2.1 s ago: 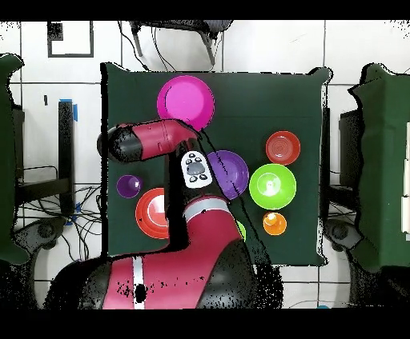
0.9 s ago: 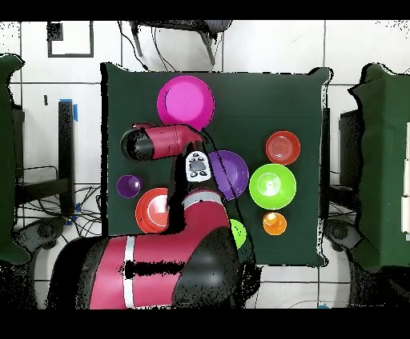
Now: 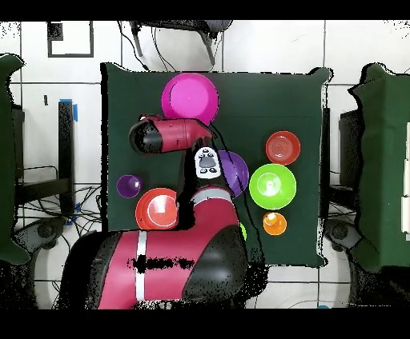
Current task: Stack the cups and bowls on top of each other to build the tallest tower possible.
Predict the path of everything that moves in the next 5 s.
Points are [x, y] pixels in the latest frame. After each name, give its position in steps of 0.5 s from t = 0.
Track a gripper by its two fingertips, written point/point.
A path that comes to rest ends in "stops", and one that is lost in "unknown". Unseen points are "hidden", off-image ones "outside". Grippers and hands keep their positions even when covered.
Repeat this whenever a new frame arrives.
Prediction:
gripper: [152, 119]/[163, 121] [154, 115]/[165, 118] [154, 114]/[165, 117] [153, 114]/[164, 117] [146, 110]/[158, 114] [134, 111]/[145, 114] [129, 112]/[141, 115] [134, 108]/[145, 111] [137, 110]/[148, 114] [137, 118]/[149, 121] [147, 127]/[159, 132]

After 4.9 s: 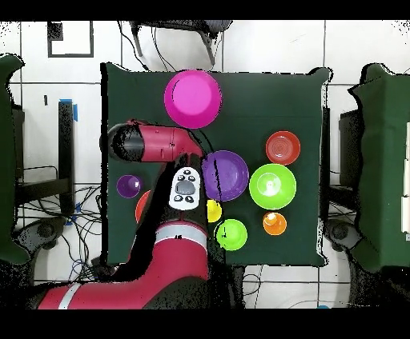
gripper: [145, 125]/[157, 130] [158, 145]/[169, 150] [165, 164]/[176, 169] [176, 171]/[187, 176] [186, 167]/[197, 173] [206, 157]/[216, 164] [235, 158]/[246, 166] [247, 169]/[257, 177] [237, 177]/[246, 183] stops

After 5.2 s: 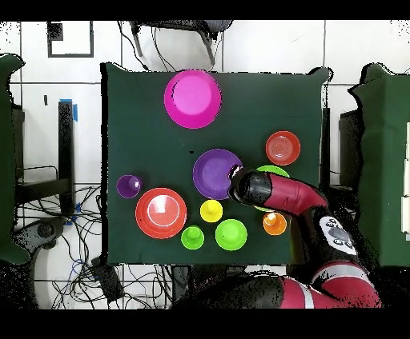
gripper: [239, 173]/[249, 180] [244, 165]/[254, 172] [243, 163]/[253, 170] [242, 163]/[252, 170] [247, 159]/[257, 165] [253, 158]/[263, 165] [258, 155]/[268, 162] [258, 153]/[268, 160] [254, 161]/[264, 167] [252, 166]/[262, 173] [253, 168]/[263, 175]

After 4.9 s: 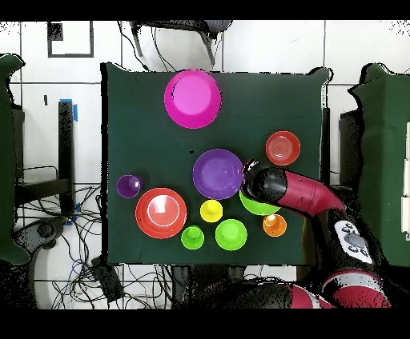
large green bowl: [263, 193] [263, 193] [266, 189] [271, 185] [268, 184] [257, 181] [247, 174] [236, 153] hidden [209, 99] [208, 88]
gripper: [253, 168]/[263, 175] [253, 164]/[262, 171] [252, 166]/[259, 171] [255, 170]/[255, 170] [251, 171]/[251, 171] [241, 169]/[241, 169] [229, 164]/[229, 164] [217, 143]/[217, 143] [201, 116]/[201, 116] [191, 95]/[191, 95] [185, 80]/[185, 80]

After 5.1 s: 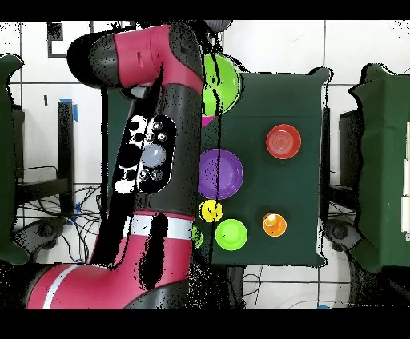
large green bowl: [208, 85] [195, 83] [184, 81] [176, 77] [171, 77] [178, 80] [185, 82] [183, 86] [180, 95] [183, 95] [190, 90]
gripper: [183, 78]/[183, 78] [168, 75]/[168, 75] [157, 71]/[157, 71] [149, 66]/[149, 66] [144, 67]/[144, 67] [153, 71]/[153, 71] [161, 73]/[161, 73] [159, 76]/[159, 76] [157, 86]/[157, 86] [160, 86]/[160, 86] [169, 80]/[169, 80]

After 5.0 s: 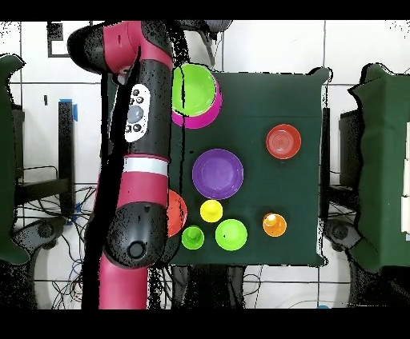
brown towel: hidden hidden hidden hidden hidden [37, 93] [54, 99] [59, 102] stops
gripper: [169, 80]/[169, 80] [170, 77]/[170, 77] [165, 76]/[172, 79] [161, 76]/[171, 79] [159, 76]/[170, 79] [155, 72]/[166, 76] [143, 69]/[154, 74] [141, 72]/[153, 80] [169, 80]/[180, 91] [189, 103]/[199, 114] [211, 120]/[221, 130]

